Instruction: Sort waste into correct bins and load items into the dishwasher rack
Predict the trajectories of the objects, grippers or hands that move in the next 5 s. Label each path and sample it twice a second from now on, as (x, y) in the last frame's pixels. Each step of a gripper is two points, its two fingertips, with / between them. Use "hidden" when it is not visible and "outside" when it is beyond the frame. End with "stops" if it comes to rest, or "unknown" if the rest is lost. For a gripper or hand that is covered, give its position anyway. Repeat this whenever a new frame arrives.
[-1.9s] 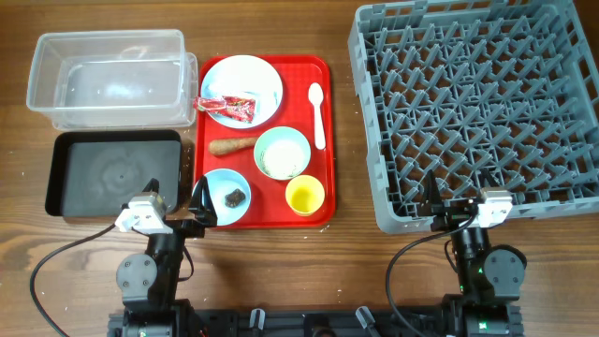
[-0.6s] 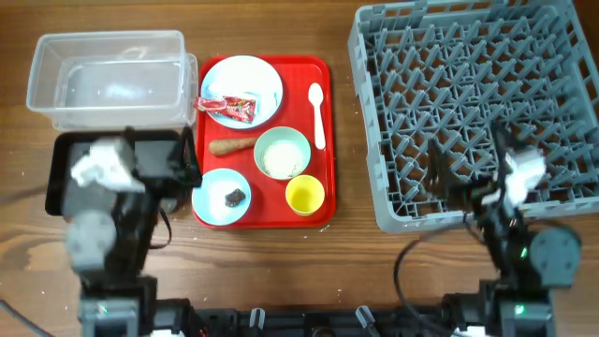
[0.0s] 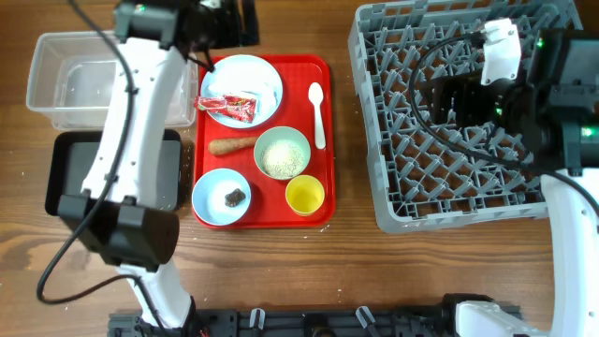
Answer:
red candy wrapper: (226, 108) (230, 107) (237, 106) (219, 76) (128, 91) hidden hidden (124, 93) stops
crumpled white napkin: (243, 90) (245, 90) (248, 89) (231, 60) (151, 65) hidden hidden (149, 61) stops
light blue bowl: (222, 197) (222, 197) (222, 197) (222, 197) (222, 197) (222, 197) (222, 195) (212, 185) (168, 160) (100, 137) (140, 134)
dark brown food scrap: (235, 198) (235, 198) (235, 198) (235, 198) (235, 198) (235, 198) (235, 197) (225, 188) (178, 168) (104, 150) hidden
robot's left gripper: (208, 33)/(258, 28) (225, 97)/(254, 68) (235, 101)/(245, 91) (204, 40)/(204, 40) (113, 77)/(142, 44) (162, 116)/(208, 97) (234, 181)/(267, 177) (247, 188)/(247, 188) (162, 118)/(162, 118) (92, 121)/(92, 121) (67, 119)/(67, 119)
robot's right gripper: (421, 88)/(471, 77) (418, 94)/(466, 88) stops

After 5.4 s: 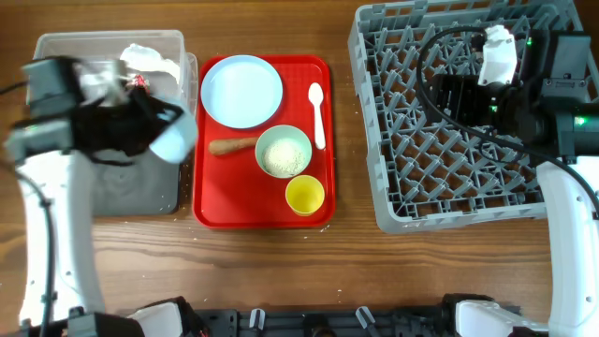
light blue bowl: (172, 132) (209, 165) (224, 178) hidden (224, 178) stops
pale green bowl: (284, 152) (284, 152) (284, 152) (284, 152) (284, 148) (226, 139) (180, 154) (140, 164) (107, 148) (104, 142) (102, 139)
white rice: (284, 156) (284, 156) (284, 156) (284, 156) (284, 154) (226, 145) (177, 161) (137, 180) (112, 188) stops
robot's left gripper: (182, 113)/(182, 113) (243, 173)/(243, 173) (258, 134)/(274, 132) (302, 149)/(318, 154) (310, 154)/(310, 154) (265, 123)/(265, 123) (158, 146)/(158, 146) (136, 147)/(136, 147) (85, 132)/(85, 132) (82, 130)/(82, 129) (83, 125)/(83, 125)

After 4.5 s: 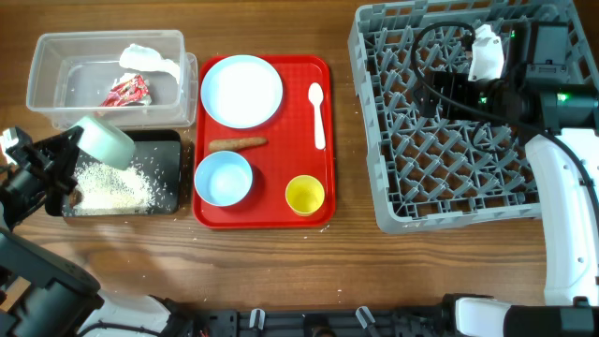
pale green bowl: (104, 142) (102, 139) (205, 109) (285, 140) (285, 140) (285, 140) hidden (285, 140) stops
yellow cup: (305, 195) (305, 195) (305, 195) (305, 195) (305, 195) (305, 195) (316, 186) (302, 87) (312, 89) (341, 89) (395, 126)
robot's left gripper: (82, 130)/(82, 129) (83, 125)/(83, 125) (206, 96)/(206, 96) (301, 144)/(303, 145) (283, 139)/(311, 146) (281, 182)/(297, 182) (298, 185)/(298, 185) (280, 96)/(280, 96) (296, 97)/(296, 97) (295, 100)/(299, 94) (238, 114)/(258, 105)
robot's right gripper: (412, 92)/(457, 95) (412, 93)/(457, 96) (412, 91)/(457, 94) (412, 93)/(457, 96) (412, 93)/(457, 97) (412, 94)/(457, 97) (412, 93)/(457, 96) (376, 76)/(403, 65) (328, 107)/(318, 76) (332, 94)/(327, 73) (412, 125)/(442, 133)

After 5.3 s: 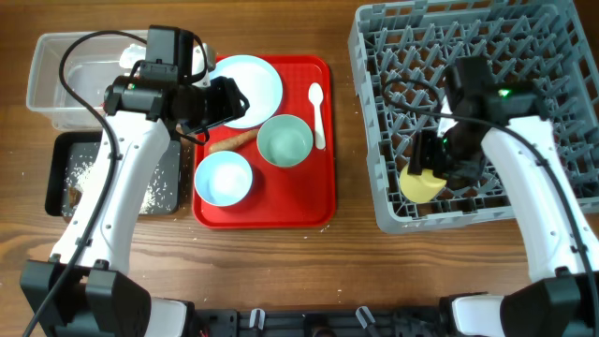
pale green bowl: (285, 140) (285, 140) (285, 140) (292, 129) (313, 94) (393, 27) (415, 21) (395, 49) (386, 54) stops
yellow cup: (422, 182) (411, 193) (411, 193) (411, 193) (411, 193) (411, 193) (411, 193) (411, 193) (411, 193) hidden (411, 193)
robot's left gripper: (224, 113)/(247, 104) (222, 113)/(248, 103) (209, 112)/(234, 102) (176, 116)/(217, 93) (175, 117)/(218, 93) (175, 117)/(218, 93) (175, 117)/(218, 93) (175, 117)/(218, 93) (175, 117)/(218, 93) (177, 116)/(219, 92) (66, 99)/(108, 56)
robot's right gripper: (412, 171)/(444, 178) (396, 162)/(439, 173) (334, 91)/(366, 94) (306, 143)/(314, 144) (319, 134)/(319, 134) outside (430, 14)/(431, 14) (381, 44)/(411, 18) (293, 87)/(335, 63) (231, 156)/(260, 154) (240, 159)/(262, 159)

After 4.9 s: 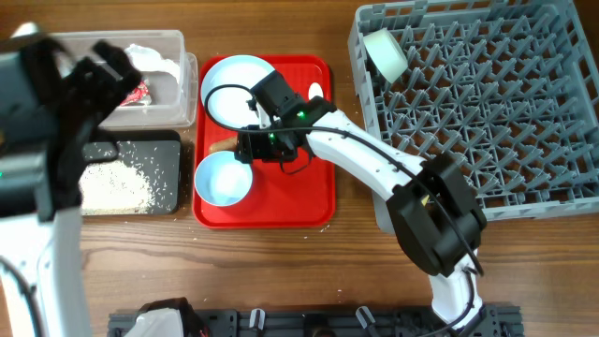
light blue bowl: (224, 178) (261, 144) hidden hidden (420, 98) (403, 136) stops
light blue plate: (241, 91) (241, 91) (241, 91) (241, 91) (241, 91) (241, 91) (241, 91) (239, 94) (290, 87) (426, 57) (446, 70)
robot's left gripper: (79, 96)/(122, 55) (61, 102)/(103, 57) stops
robot's right gripper: (237, 156)/(262, 156) (254, 170)/(255, 170) (490, 65)/(490, 65) (449, 77)/(449, 77) (405, 119)/(432, 84) (363, 138)/(394, 103) (256, 44)/(291, 38) (274, 91)/(283, 93) (290, 91)/(290, 91) (509, 25)/(510, 25) (487, 40)/(487, 40)

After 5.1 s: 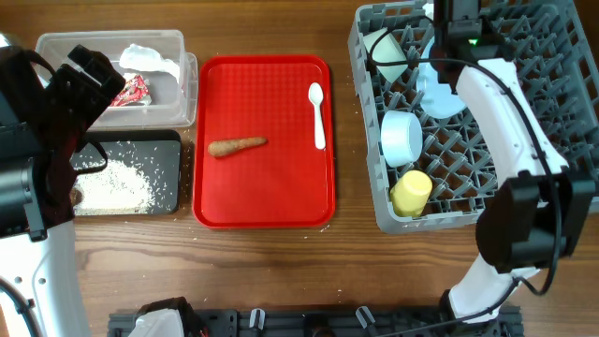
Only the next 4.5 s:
white plastic spoon: (317, 115) (317, 115) (317, 115) (317, 115) (316, 113) (394, 122) (471, 131) (466, 142) (462, 149) (462, 149)
robot's left gripper: (61, 102)/(103, 58) (61, 102)/(103, 58) (61, 102)/(103, 58) (61, 102)/(103, 58) (61, 102)/(103, 58) (61, 102)/(103, 58) (61, 102)/(103, 58) (61, 102)/(103, 58) (178, 103)/(223, 91) (236, 150)/(262, 136)
robot's right gripper: (478, 45)/(484, 41) (400, 17)/(452, 7) (319, 89)/(342, 85) (309, 108)/(327, 100) (313, 109)/(315, 108) (321, 91)/(322, 91) (486, 122)/(487, 123) (461, 117)/(486, 158) (476, 90)/(519, 125) (468, 95)/(511, 128)

